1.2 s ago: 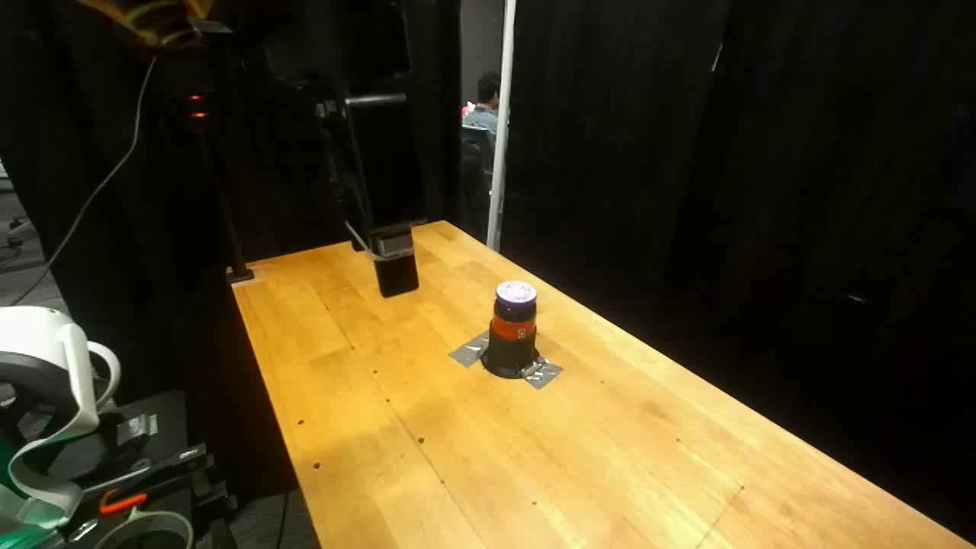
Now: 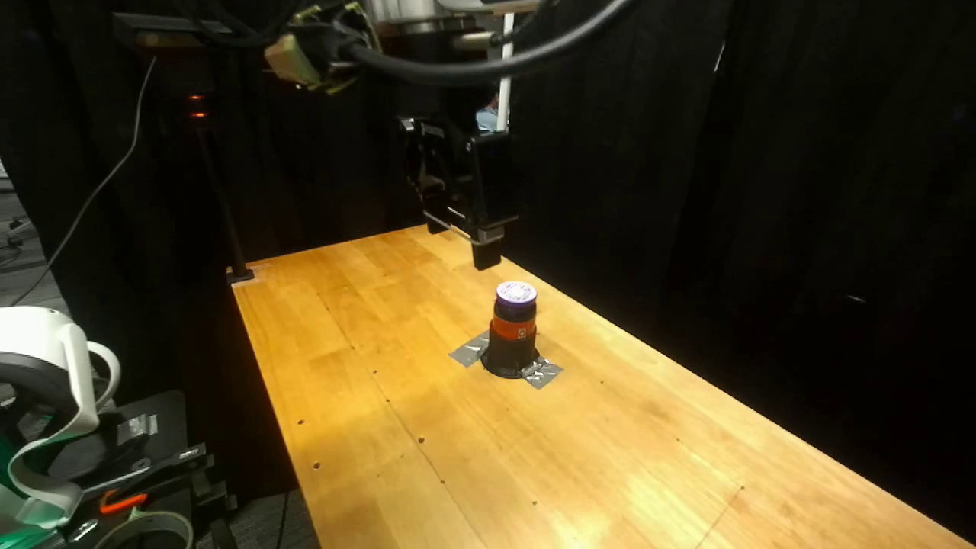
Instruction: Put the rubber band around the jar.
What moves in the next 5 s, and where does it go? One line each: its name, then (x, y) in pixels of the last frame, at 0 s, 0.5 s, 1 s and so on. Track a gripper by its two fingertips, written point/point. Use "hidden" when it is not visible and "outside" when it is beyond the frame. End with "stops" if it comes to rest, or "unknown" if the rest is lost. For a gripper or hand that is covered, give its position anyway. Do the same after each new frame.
rubber band: (464, 229) (504, 235) (530, 246) (534, 262) (539, 278) (531, 285) (521, 289) (518, 293) (515, 296) (510, 301) (502, 310)
gripper: (488, 267)/(442, 234) (518, 261)/(476, 232) (560, 279)/(519, 252) (559, 299)/(521, 272) (553, 306)/(516, 278) (547, 314)/(511, 286) (536, 318)/(500, 289) (531, 318)/(494, 290) (531, 322)/(494, 294) (526, 326)/(490, 298) (513, 336)/(479, 307)

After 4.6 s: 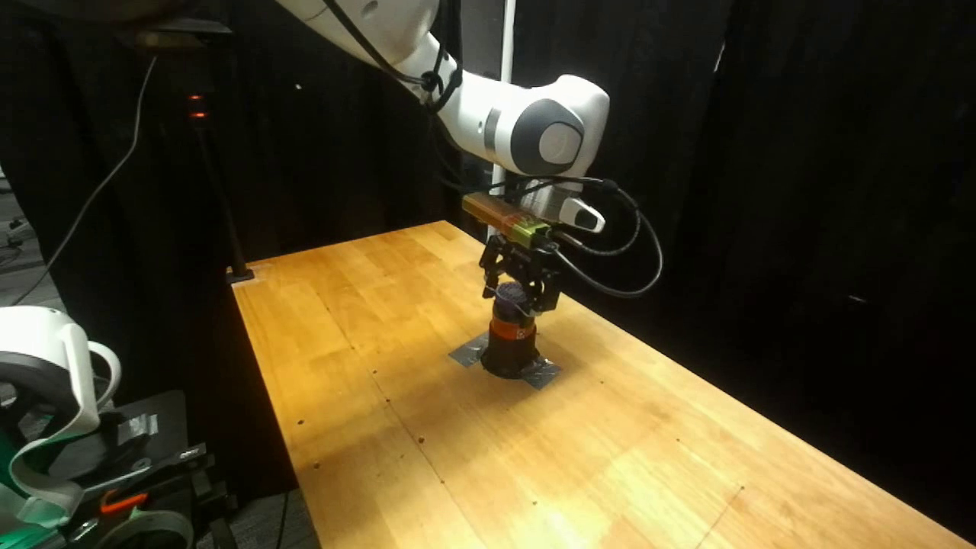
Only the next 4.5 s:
rubber band: (509, 302) (500, 311) (502, 317) (503, 312) (502, 307) (496, 302) (490, 298) (485, 301) (480, 317) (476, 329)
gripper: (524, 327)/(489, 299) (512, 338)/(478, 309) (505, 338)/(488, 324) (506, 334)/(497, 328) (513, 327)/(505, 322) (508, 311)/(499, 308) (488, 309)/(478, 306) (487, 304)/(477, 302) (483, 313)/(474, 311) (490, 355)/(462, 345)

